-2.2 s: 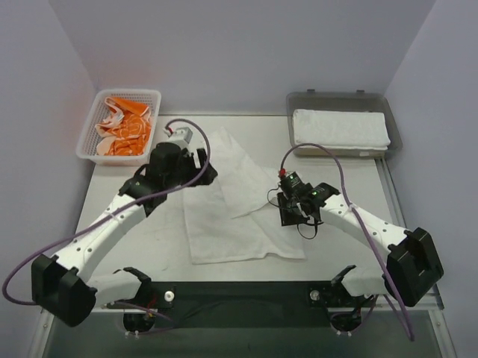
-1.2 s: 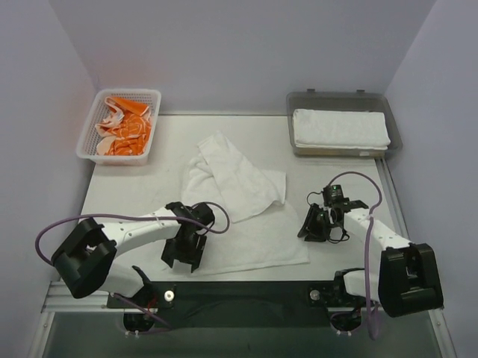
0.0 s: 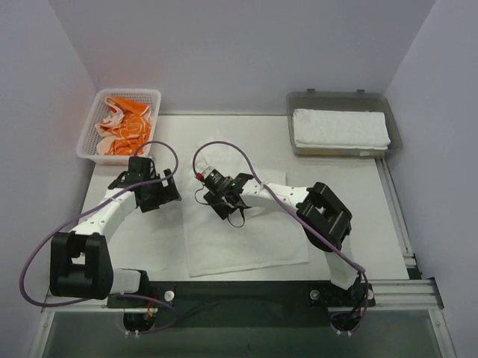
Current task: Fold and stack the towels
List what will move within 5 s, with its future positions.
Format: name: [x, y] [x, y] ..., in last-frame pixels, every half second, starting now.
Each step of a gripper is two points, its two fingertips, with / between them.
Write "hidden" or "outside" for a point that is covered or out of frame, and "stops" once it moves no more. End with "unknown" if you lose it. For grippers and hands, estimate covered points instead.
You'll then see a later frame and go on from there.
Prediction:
robot's left gripper: [158, 207]/[180, 198] [159, 205]/[181, 196] [160, 205]/[182, 196] [160, 205]/[182, 196] [161, 205]/[182, 196] [168, 179]/[187, 166] [189, 148]/[204, 144] [192, 140]/[206, 138] [198, 141]/[210, 139] [203, 145]/[205, 144] [198, 143]/[198, 143]
robot's right gripper: [224, 211]/[232, 203] [231, 210]/[234, 207] [235, 207]/[239, 204] [241, 201]/[244, 198] [239, 204]/[241, 202] [240, 200]/[241, 200] [238, 198]/[238, 198] [237, 203]/[237, 202] [237, 202]/[237, 202] [237, 202]/[237, 202] [246, 191]/[246, 191]

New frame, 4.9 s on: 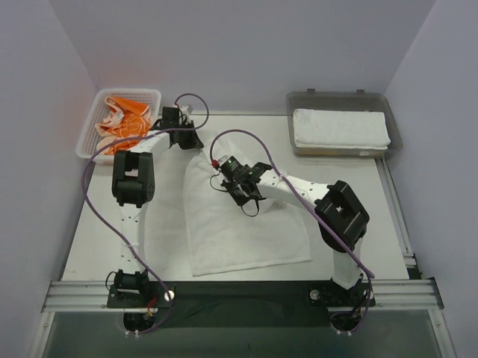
white towel: [240, 211] [238, 199] [238, 202] [232, 187] [228, 179] [227, 170] [228, 174] [232, 188] [235, 198] [237, 205] [239, 206]
robot's left gripper: [202, 145]/[202, 145] [183, 118]/[183, 118] [172, 148]/[172, 148] [149, 111]/[149, 111] [144, 102]/[144, 102] [143, 96]/[143, 96] [144, 100]/[144, 100] [156, 142]/[156, 142] [176, 190]/[176, 190] [183, 226]/[183, 226] [185, 240]/[185, 240]
robot's right gripper: [240, 199]/[240, 199] [266, 164]/[266, 164] [285, 159]/[285, 158] [265, 100]/[266, 100] [254, 78]/[254, 78] [254, 52]/[255, 52] [255, 60]/[255, 60] [264, 113]/[264, 113] [283, 153]/[284, 153] [289, 202]/[289, 202] [287, 222]/[287, 222]

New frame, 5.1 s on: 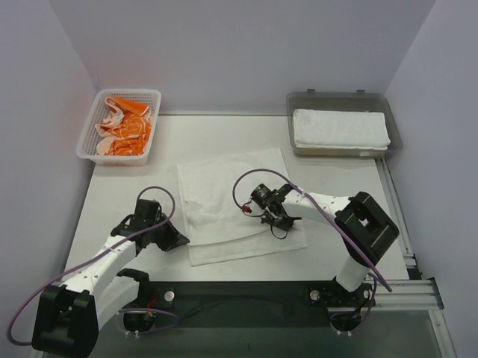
white towel: [239, 207] [240, 195] [237, 185] [235, 195] [237, 200] [237, 200] [237, 205] stops
robot's left gripper: [187, 240]/[187, 240] [186, 212]/[186, 212] [179, 187]/[179, 187] [177, 196]/[177, 196] [179, 226]/[179, 226] [176, 189]/[176, 189] [172, 216]/[172, 216] [168, 228]/[172, 226] [158, 225]/[176, 216] [168, 207]/[186, 202] [178, 198]/[189, 196]
robot's right gripper: [289, 225]/[289, 225] [281, 218]/[281, 218] [279, 201]/[279, 201] [283, 201]/[283, 201] [281, 232]/[281, 232] [281, 208]/[281, 207] [283, 234]/[283, 234] [273, 263]/[279, 251] [276, 224]/[294, 216] [299, 212]/[312, 217] [292, 208]/[304, 213]

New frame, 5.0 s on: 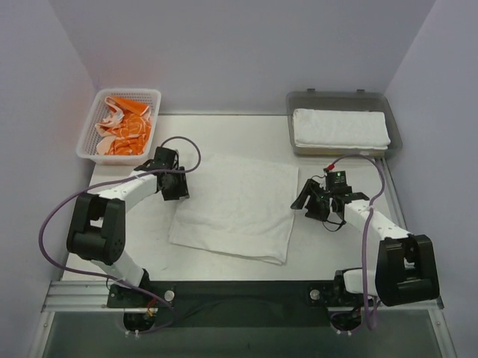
white towel: [237, 207] [237, 207] [237, 207] [237, 207] [237, 205] [237, 202] [235, 201] [235, 201] [236, 201] [231, 210] [228, 213]
robot's left gripper: [178, 198]/[189, 196] [182, 194]/[189, 192] [182, 189]/[191, 187] [187, 192]/[189, 191] [189, 184]/[189, 183] [189, 176]/[189, 176] [178, 168]/[191, 166] [164, 194]/[180, 191] [170, 205]/[177, 204] [167, 234]/[171, 232] [168, 229]/[179, 222]
robot's right gripper: [292, 208]/[304, 213] [291, 208]/[302, 214] [291, 208]/[302, 214] [291, 209]/[303, 214] [291, 209]/[303, 214] [291, 210]/[303, 215] [278, 223]/[286, 223] [256, 241]/[258, 241] [253, 255]/[253, 254] [264, 259]/[264, 258] [241, 190]/[247, 188]

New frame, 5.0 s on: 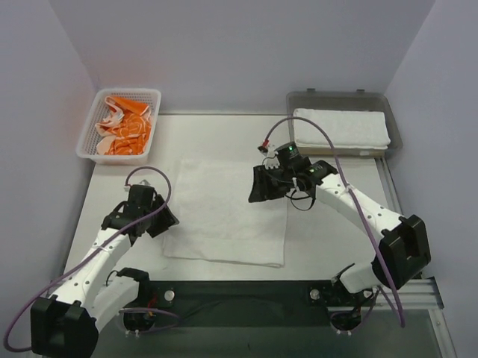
white towel: [228, 213] [228, 212] [229, 210] [229, 213] [228, 214] [225, 221] stops
robot's left gripper: [167, 228]/[178, 221] [169, 236]/[180, 228] [171, 236]/[182, 228] [169, 208]/[184, 199] [187, 197]/[199, 190] [177, 214]/[190, 205] [181, 181]/[187, 176] [172, 177]/[185, 168] [162, 180]/[176, 177] [163, 180]/[175, 178] [168, 179]/[173, 178]
robot's right gripper: [249, 200]/[255, 198] [199, 179]/[208, 176] [209, 166]/[218, 167] [242, 156]/[251, 159] [270, 177]/[278, 179] [266, 173]/[274, 176] [255, 163]/[261, 167] [266, 164]/[274, 166] [271, 159]/[279, 158] [266, 168]/[274, 167] [263, 164]/[271, 163]

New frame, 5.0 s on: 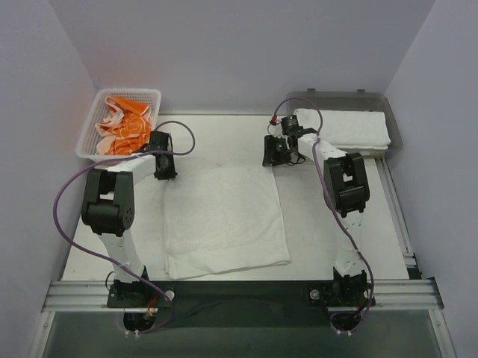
white towel: [224, 221] [222, 220] [223, 199] [227, 189] [228, 198] [229, 206] [230, 204] [229, 198] [233, 205] stops
robot's left gripper: [168, 179]/[173, 178] [167, 178]/[170, 177] [168, 153]/[172, 152] [174, 146]/[177, 146] [172, 183]/[175, 182] [174, 213]/[177, 212] [177, 214]/[180, 212] [174, 182]/[176, 181] [179, 221]/[184, 218] [172, 208]/[190, 200] [188, 240]/[200, 234]
robot's right gripper: [263, 164]/[270, 163] [264, 164]/[264, 164] [272, 142]/[272, 142] [281, 139]/[281, 139] [285, 178]/[286, 178] [285, 204]/[285, 204] [284, 206]/[284, 206] [286, 185]/[286, 185] [286, 205]/[290, 206] [275, 186]/[286, 186] [275, 219]/[282, 220]

